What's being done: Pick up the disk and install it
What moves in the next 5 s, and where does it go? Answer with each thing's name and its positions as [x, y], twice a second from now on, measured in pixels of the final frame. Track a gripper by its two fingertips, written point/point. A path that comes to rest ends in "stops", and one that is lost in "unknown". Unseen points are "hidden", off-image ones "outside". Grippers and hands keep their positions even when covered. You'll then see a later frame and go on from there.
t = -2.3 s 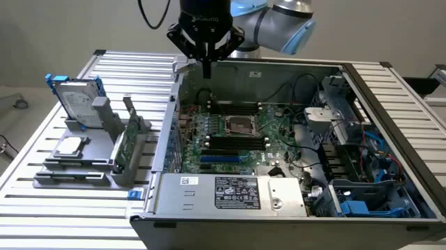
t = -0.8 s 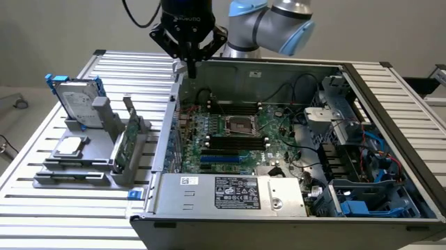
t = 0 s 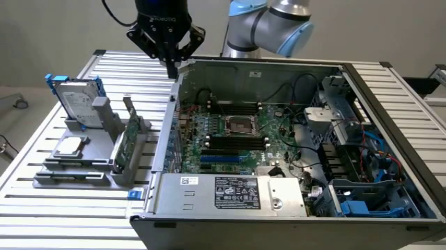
gripper: [173, 76]/[173, 76] [161, 76]/[161, 76] [148, 76]/[147, 76] [136, 77]/[135, 77] [124, 77]/[123, 77] [111, 76]/[111, 76] [99, 75]/[99, 75] [88, 74]/[88, 74] [79, 72]/[78, 72] [74, 69]/[73, 69] [70, 66]/[70, 66]

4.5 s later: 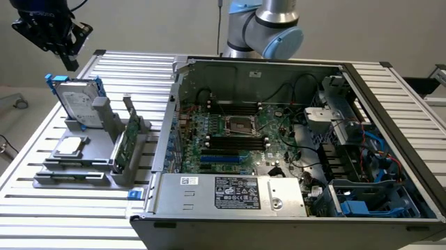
gripper: [74, 69]/[73, 69] [70, 66]/[70, 66] [67, 66]/[66, 66] [62, 66]/[62, 66] [58, 65]/[57, 65] stops

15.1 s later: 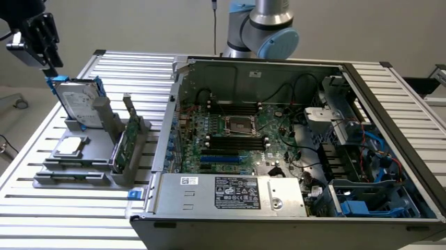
gripper: [58, 67]/[53, 76] [59, 70]/[54, 80] [61, 73]/[55, 83] [63, 76]/[57, 87] [65, 79]/[58, 90] [67, 82]/[60, 93] [69, 84]/[62, 96] [70, 86]/[64, 97] stops

